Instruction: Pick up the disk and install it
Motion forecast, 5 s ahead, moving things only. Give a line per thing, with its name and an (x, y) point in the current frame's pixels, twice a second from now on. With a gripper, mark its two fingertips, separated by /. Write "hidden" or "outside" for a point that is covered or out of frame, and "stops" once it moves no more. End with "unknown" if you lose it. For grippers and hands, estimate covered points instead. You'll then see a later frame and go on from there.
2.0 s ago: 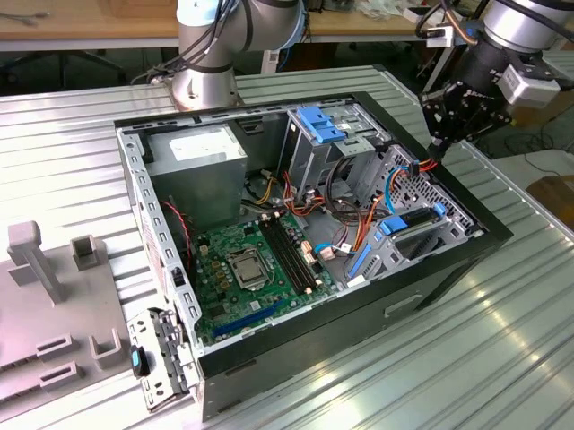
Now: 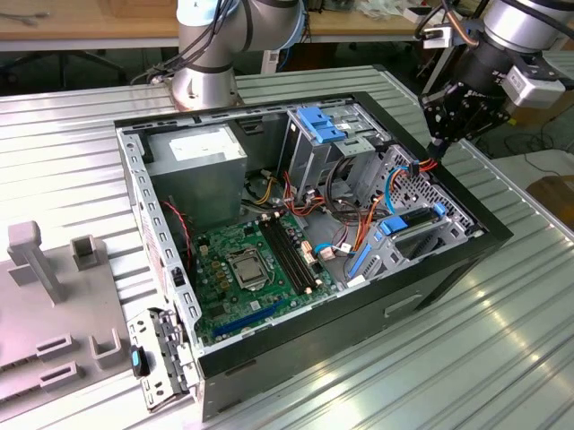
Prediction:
gripper: (436, 152)/(437, 152) (435, 151)/(436, 151) (437, 150)/(437, 150) (439, 149)/(440, 149) (441, 150)/(441, 150) (448, 153)/(448, 153) (444, 152)/(444, 152) (443, 152)/(443, 152) (442, 152)/(442, 152) (439, 153)/(444, 152) (438, 155)/(447, 153)

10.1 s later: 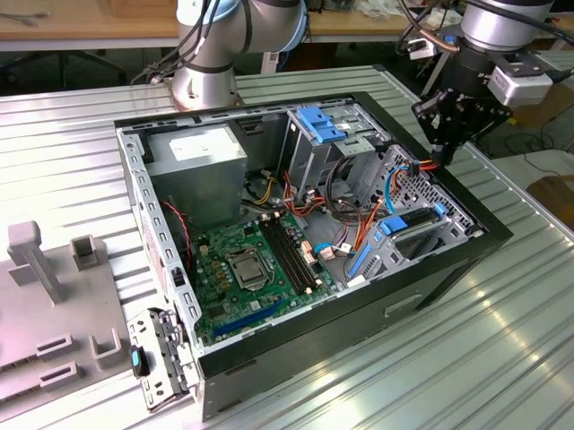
black SATA power connector with coloured wires: (439, 164) (439, 165) (438, 166) (437, 167) (436, 168) (434, 168) (431, 168) stops
gripper: (441, 157)/(445, 156) (442, 158)/(446, 158) (439, 160)/(443, 160) (439, 161)/(443, 161) (439, 163)/(444, 163) (437, 163)/(442, 164) (433, 162)/(438, 162) stops

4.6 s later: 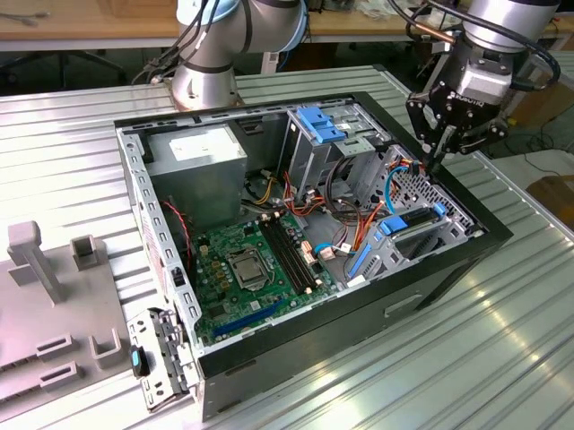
black SATA power connector with coloured wires: (429, 169) (429, 171) (430, 173) (430, 176) (430, 178) (430, 180) (429, 182) (429, 184) (428, 187) (427, 190) (423, 193)
gripper: (432, 163)/(436, 164) (432, 164)/(436, 165) (432, 165)/(436, 167) (434, 168)/(438, 170) (436, 171)/(440, 173) (435, 172)/(439, 175) (435, 174)/(439, 176) (433, 179)/(437, 182) (432, 181)/(436, 184) (432, 185)/(436, 188) (429, 188)/(433, 191)

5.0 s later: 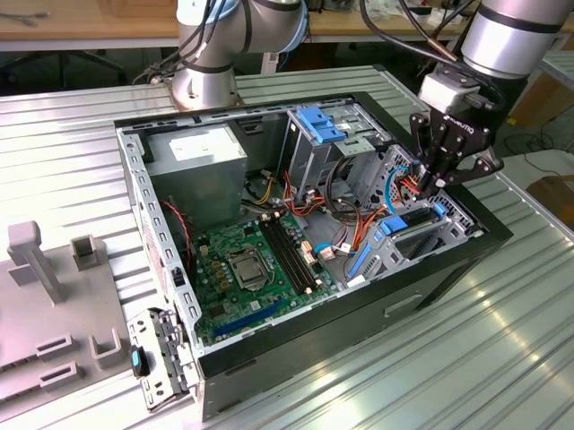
black SATA power connector with coloured wires: (423, 193) (422, 193) (421, 194) (421, 195) (421, 197) (421, 198) (422, 200) (423, 202) (424, 203) stops
gripper: (429, 188)/(433, 191) (428, 189)/(431, 192) (423, 185)/(426, 187) (427, 188)/(430, 191) (428, 190)/(431, 193) (426, 192)/(429, 195) (429, 195)/(432, 198) (435, 201)/(438, 204) stops

